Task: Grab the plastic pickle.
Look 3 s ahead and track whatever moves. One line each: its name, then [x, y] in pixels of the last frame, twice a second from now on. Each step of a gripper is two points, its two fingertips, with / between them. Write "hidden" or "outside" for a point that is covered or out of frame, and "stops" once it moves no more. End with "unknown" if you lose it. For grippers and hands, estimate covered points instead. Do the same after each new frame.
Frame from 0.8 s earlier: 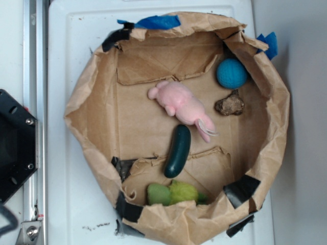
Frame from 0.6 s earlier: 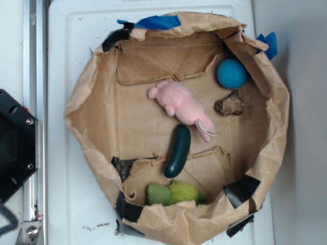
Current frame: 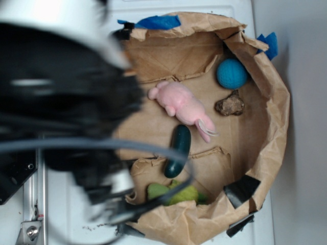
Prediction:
robot's right gripper: [88, 110]/[107, 186] [159, 130]/[213, 178] [159, 130]/[213, 178] [148, 138]/[187, 172] [156, 144]/[191, 171] [171, 156]/[199, 178] [174, 151]/[199, 177]

